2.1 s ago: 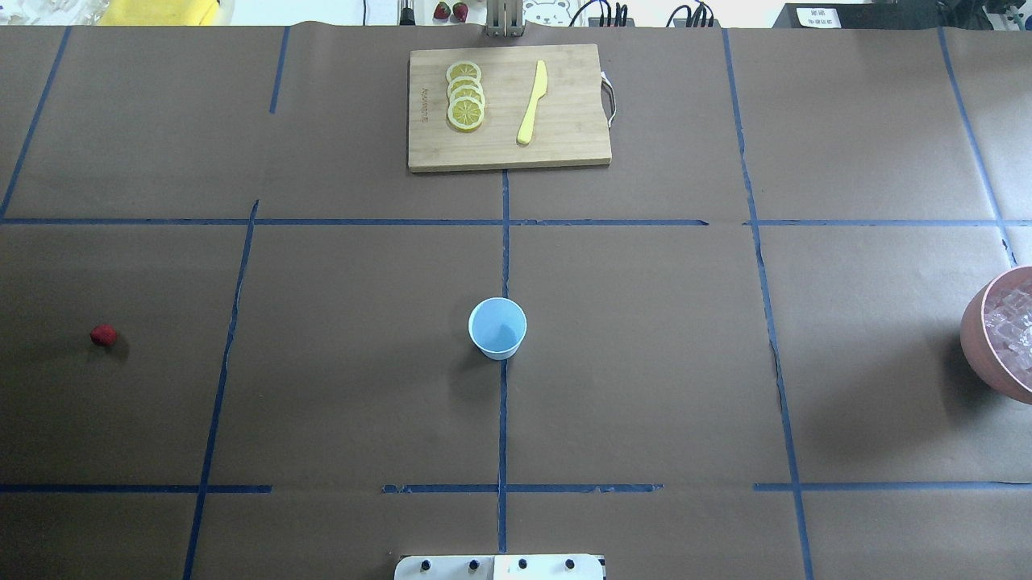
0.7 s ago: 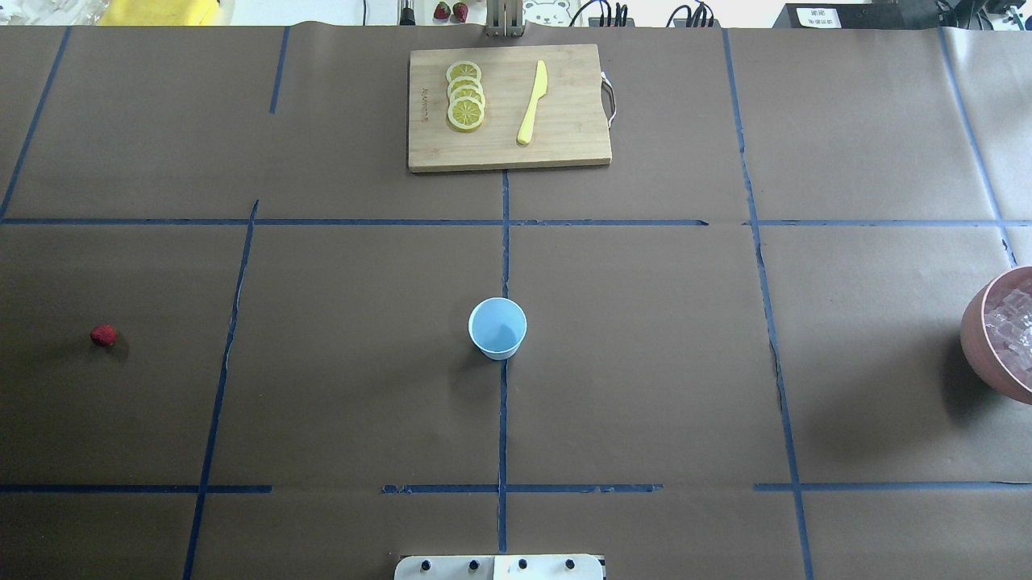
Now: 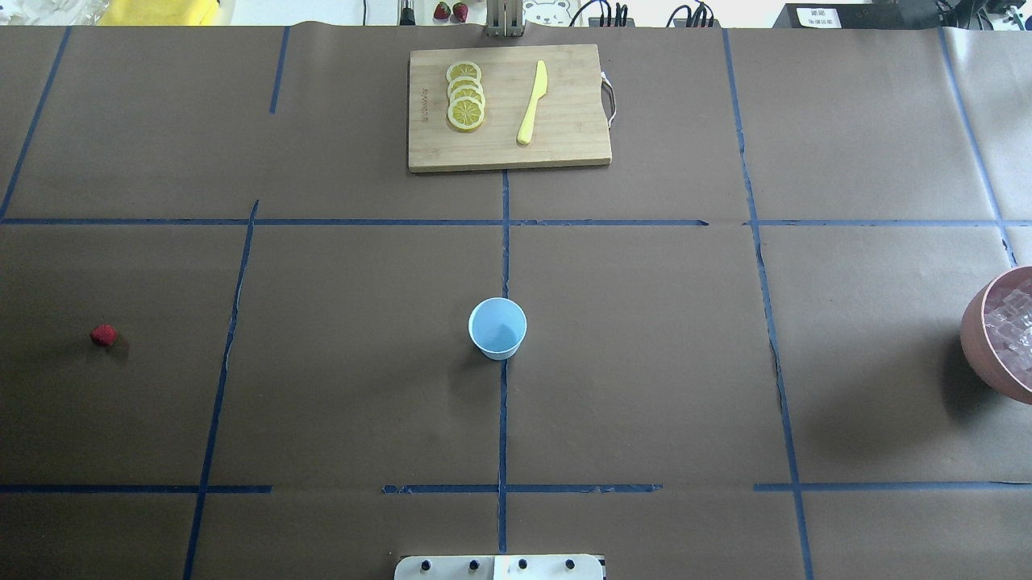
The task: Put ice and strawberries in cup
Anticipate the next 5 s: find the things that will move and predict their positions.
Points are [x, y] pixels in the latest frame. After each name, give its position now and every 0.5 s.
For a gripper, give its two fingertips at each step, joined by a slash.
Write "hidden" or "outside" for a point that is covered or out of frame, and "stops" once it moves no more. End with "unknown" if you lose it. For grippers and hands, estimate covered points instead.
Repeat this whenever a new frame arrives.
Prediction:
clear ice cube: [1026, 343] [1026, 343] [1026, 343] [1026, 343] [1026, 343] [1026, 343] [1029, 345] hidden [1013, 288] [847, 245] [592, 278]
robot's right gripper: outside outside outside [1026, 348]/outside [1023, 354]/outside [1023, 357]/outside [1030, 359]/outside outside [1025, 306]/outside [836, 245]/[853, 250] [578, 278]/[595, 284]

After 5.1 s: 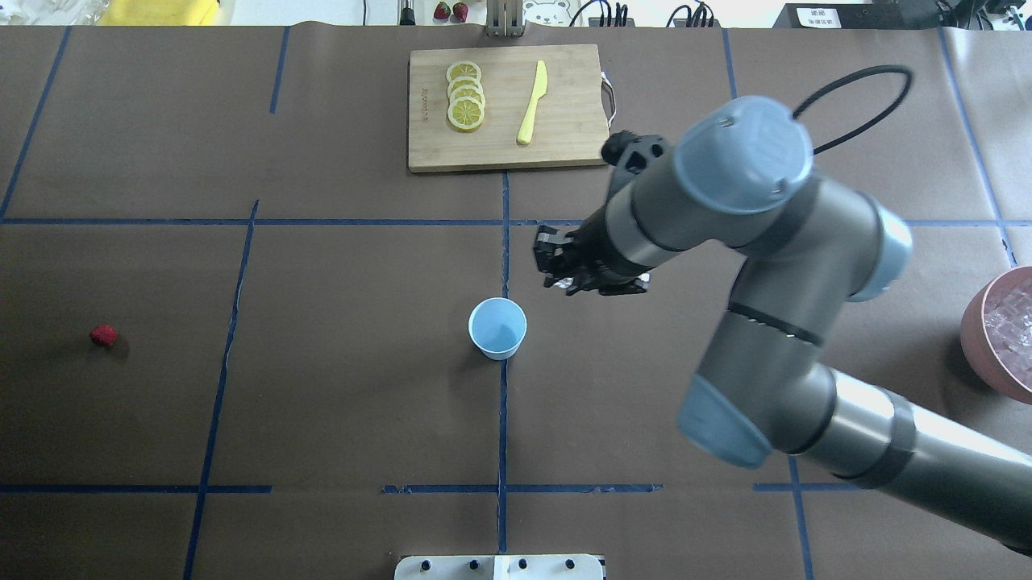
clear ice cube: [560, 282] [535, 296] [510, 309] [491, 322] [498, 332] stops
robot's right gripper: [556, 281]/[573, 287] [476, 300]/[493, 305] [484, 311]/[501, 317] [480, 317]/[513, 328] [469, 313]/[522, 331] [535, 255]/[586, 278] [766, 207]/[820, 225] [961, 261]/[1011, 253] outside outside outside

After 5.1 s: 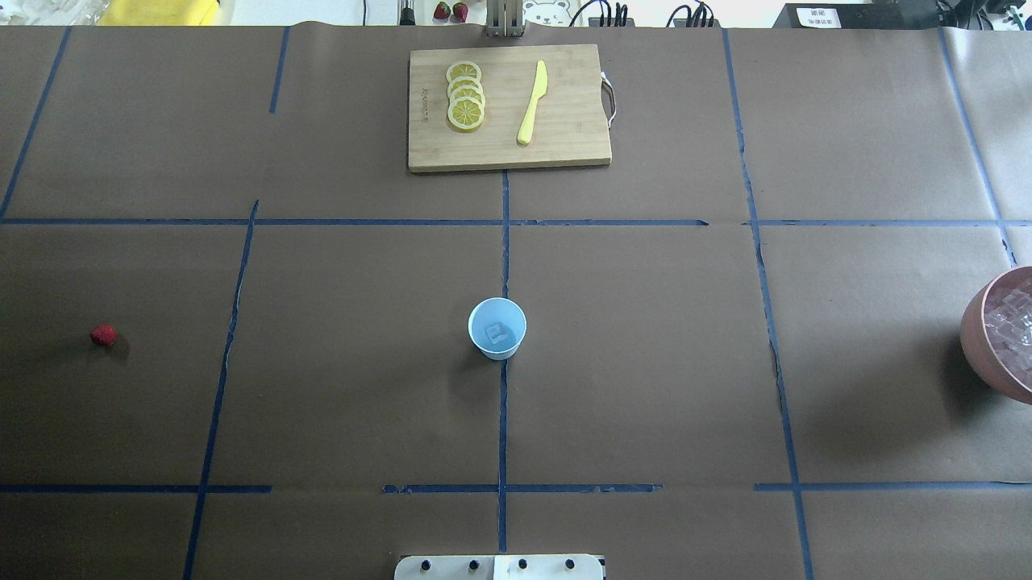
clear ice cube: hidden hidden hidden hidden hidden [942, 292] [719, 277] [612, 298] [505, 319] [492, 329] [494, 334]
robot's right gripper: outside outside outside outside outside [949, 286]/[962, 283] [693, 277]/[708, 278] [512, 297]/[527, 301] [481, 314]/[496, 317] [477, 312]/[512, 320] [536, 268]/[575, 279]

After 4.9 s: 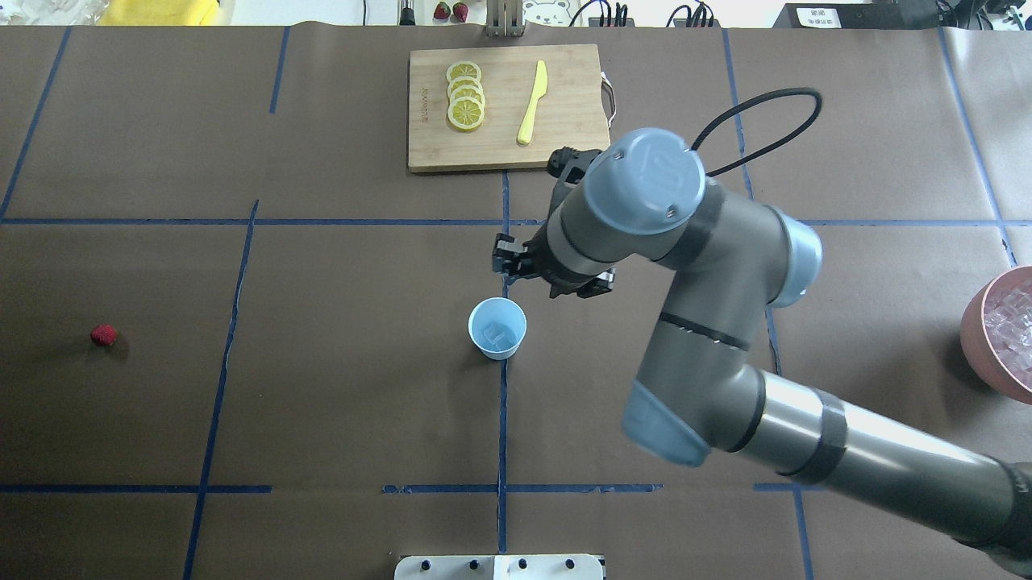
clear ice cube: [1022, 316] hidden hidden [1022, 316] [1022, 316] [1022, 316] [1022, 316] [1025, 317] [1029, 319] hidden [942, 242]
robot's right gripper: [514, 278]/[554, 289] [723, 224]/[763, 233] [949, 256]/[992, 255] outside outside [1024, 303]/outside [1017, 311]/outside [1023, 315]/outside [1030, 312]/outside outside [952, 239]/[965, 241]

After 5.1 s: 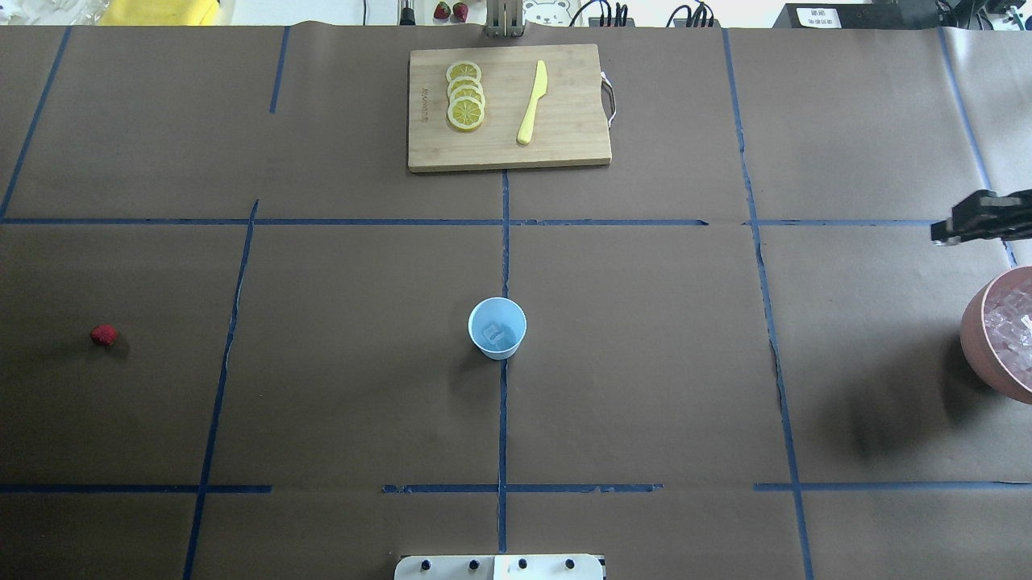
clear ice cube: [942, 242] [717, 242] [557, 287] [490, 314] [493, 325] [500, 330] stops
robot's left gripper: outside outside outside outside outside outside outside outside outside/[50, 307] [71, 319]/[129, 318] [75, 332]/[128, 332]
robot's right gripper: [925, 233]/[937, 236] [710, 226]/[723, 233] [535, 285]/[548, 293] [481, 309]/[494, 317] [486, 313]/[500, 321] [478, 306]/[510, 324] [526, 248]/[570, 278] [669, 193]/[726, 232] [713, 194]/[771, 228] stops

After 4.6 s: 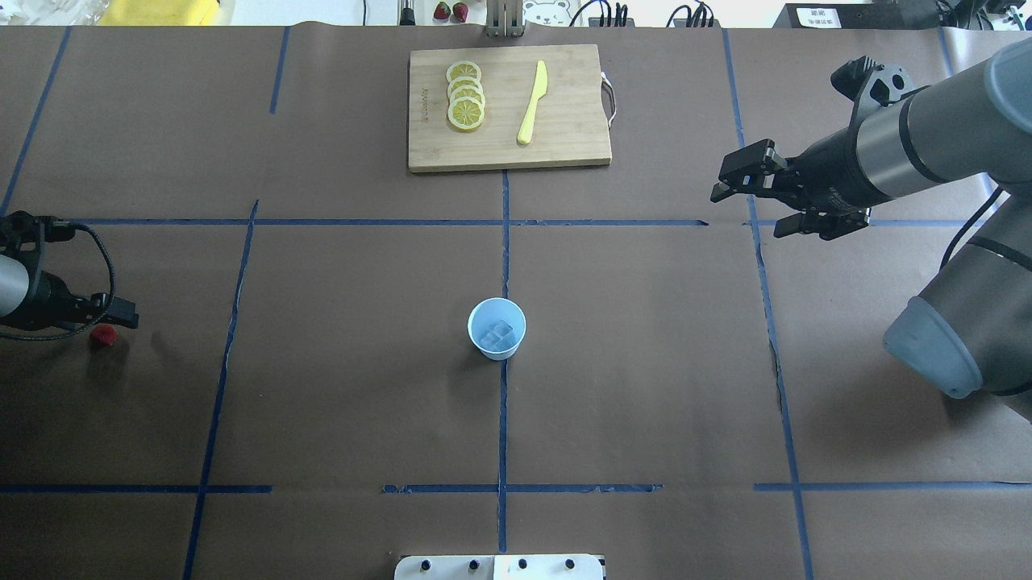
red strawberry: [105, 335] [112, 334] [158, 328] [285, 328] [434, 328] [492, 320] [498, 309] [501, 327] [503, 340] stops
robot's left gripper: [76, 324]/[134, 323] [74, 333]/[127, 333] [114, 333]/[134, 333] [281, 326]/[299, 322] [450, 333]/[469, 327] [490, 321]/[509, 315] [490, 309]/[508, 303] [471, 309]/[515, 294] [433, 277]/[478, 260] [292, 202]/[335, 184] [77, 151]/[115, 148]
robot's right gripper: [714, 197]/[772, 229] [712, 196]/[770, 228] [711, 196]/[769, 228] [714, 196]/[771, 229] [715, 196]/[773, 228] [714, 195]/[771, 228] [713, 195]/[771, 228] [714, 195]/[772, 227] [745, 175]/[803, 209] [882, 145]/[942, 173] [1013, 137]/outside

